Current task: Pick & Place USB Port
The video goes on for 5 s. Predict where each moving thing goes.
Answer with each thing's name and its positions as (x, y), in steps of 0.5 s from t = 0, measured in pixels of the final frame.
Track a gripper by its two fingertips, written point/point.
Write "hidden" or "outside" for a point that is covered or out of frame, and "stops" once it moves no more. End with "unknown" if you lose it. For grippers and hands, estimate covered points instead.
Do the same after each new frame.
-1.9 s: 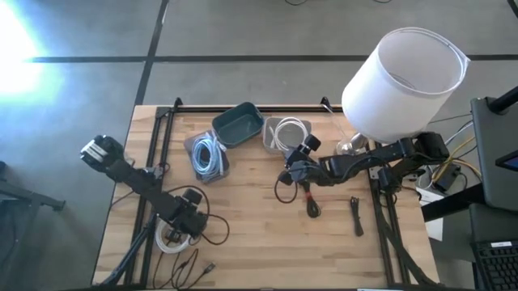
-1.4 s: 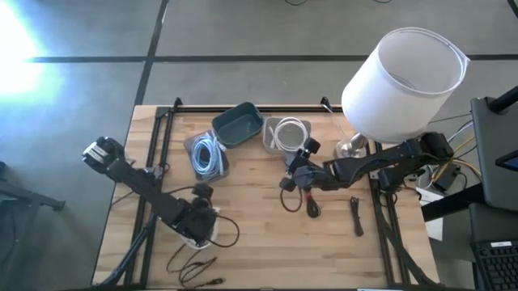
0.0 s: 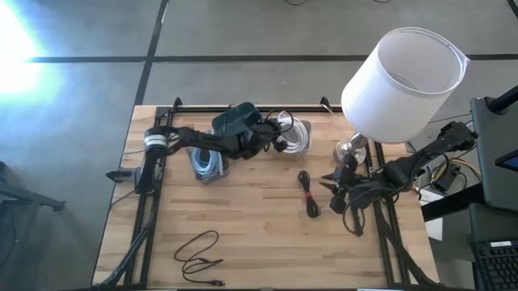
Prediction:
robot's left gripper: (278, 119)/(280, 121) (280, 120)/(283, 123) (276, 116)/(281, 121) (274, 125)/(278, 133) (268, 161)/(270, 169) (237, 199)/(236, 208) (212, 232)/(214, 240) (209, 252)/(212, 257) (201, 252)/(204, 257) (207, 247)/(209, 252) (206, 251)/(208, 256)

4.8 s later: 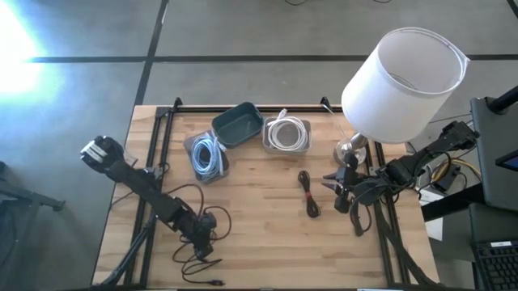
loose black USB cable: (197, 259) (204, 256) (217, 246) (239, 193) (241, 142) (238, 125) stops
robot's left gripper: (206, 247)/(209, 252) (206, 252)/(207, 255) (227, 247)/(227, 247) (253, 193)/(253, 193) (244, 120)/(244, 121) (239, 111)/(240, 112) (236, 118)/(237, 121) (240, 121)/(241, 123) (239, 116)/(244, 123) (244, 110)/(251, 118) (253, 120)/(259, 127)

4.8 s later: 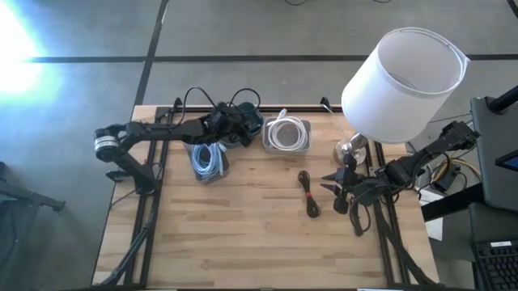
black cable with red tie: (308, 195) (308, 195) (308, 195) (308, 195) (308, 195) (308, 195) (308, 197) (305, 198) (300, 199) (297, 199) (296, 197)
robot's left gripper: (244, 115)/(251, 122) (266, 127)/(270, 134) (270, 135)/(273, 143) (270, 134)/(274, 142) (270, 135)/(274, 142) (269, 135)/(273, 143) (271, 140)/(274, 148) (276, 169)/(276, 178) (285, 196)/(284, 207) (294, 194)/(293, 205) (295, 190)/(294, 201)
robot's right gripper: (321, 184)/(322, 179) (319, 183)/(321, 179) (316, 186)/(318, 182) (306, 190)/(308, 186) (303, 189)/(306, 185) (296, 193)/(298, 189) (301, 192)/(301, 192) (300, 194)/(300, 194) (294, 199)/(294, 199) stops

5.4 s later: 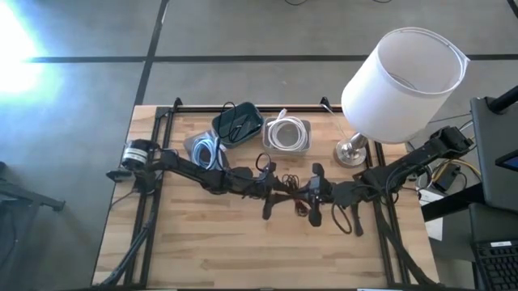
black cable with red tie: (295, 196) (297, 192) (296, 192) (276, 169) (256, 146) (241, 130) (236, 125) (237, 124) (239, 124) stops
robot's left gripper: (295, 190)/(295, 195) (295, 191)/(295, 192) (294, 191)/(294, 192) (291, 189)/(291, 190) (268, 153)/(269, 153) (241, 114)/(241, 114) (231, 106)/(232, 106) (236, 118)/(236, 119) (239, 127)/(240, 128) (238, 115)/(243, 121) (243, 115)/(248, 122)
robot's right gripper: (290, 193)/(290, 193) (290, 193)/(290, 193) (292, 195)/(292, 193) (294, 196)/(295, 189) (298, 195)/(299, 188) (298, 195)/(299, 188) (298, 195)/(299, 188) (298, 195)/(299, 188) (298, 195)/(299, 188) (298, 195)/(299, 188) (307, 196)/(308, 190)

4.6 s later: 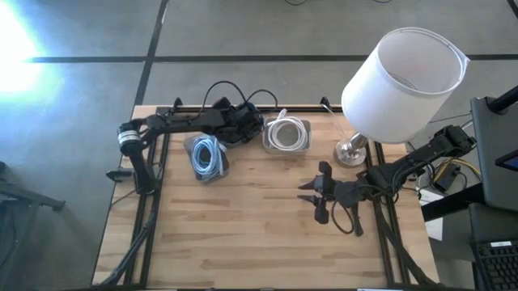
small bundled black cable: (356, 217) (356, 217) (356, 217) (356, 217) (356, 217) (345, 214) (333, 211) (324, 199) (316, 184) (310, 175) (310, 175)
robot's left gripper: (236, 112)/(242, 119) (246, 115)/(251, 122) (259, 121)/(264, 129) (261, 120)/(266, 128) (262, 119)/(267, 127) (262, 120)/(267, 127) (279, 143)/(282, 151) (289, 176)/(290, 185) (294, 177)/(295, 186) (309, 172)/(312, 181) (310, 169)/(312, 175)
robot's right gripper: (298, 196)/(299, 189) (310, 195)/(312, 189) (339, 198)/(344, 194) (350, 205)/(356, 203) (351, 208)/(357, 206) (345, 215)/(346, 213) (327, 211)/(328, 210) (311, 186)/(312, 183) (304, 173)/(306, 171) stops

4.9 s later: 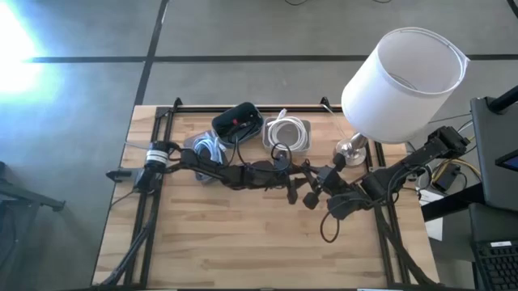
small bundled black cable: (310, 175) (309, 176) (300, 172) (271, 149) (242, 126) stops
robot's left gripper: (309, 168)/(312, 176) (310, 173)/(310, 176) (300, 172)/(301, 174) (259, 138)/(261, 141) (237, 117)/(239, 119) (231, 118)/(234, 123) (232, 117)/(238, 123) (234, 122)/(239, 130) (213, 148)/(216, 157) (197, 148)/(200, 157) (193, 146)/(196, 154)
robot's right gripper: (303, 170)/(305, 167) (302, 173)/(304, 169) (301, 176)/(306, 169) (301, 177)/(306, 169) (300, 179)/(304, 172) (301, 178)/(304, 172) (301, 178)/(304, 172) (313, 183)/(314, 178) (335, 213)/(332, 208) (346, 203)/(344, 198) (347, 206)/(345, 202)

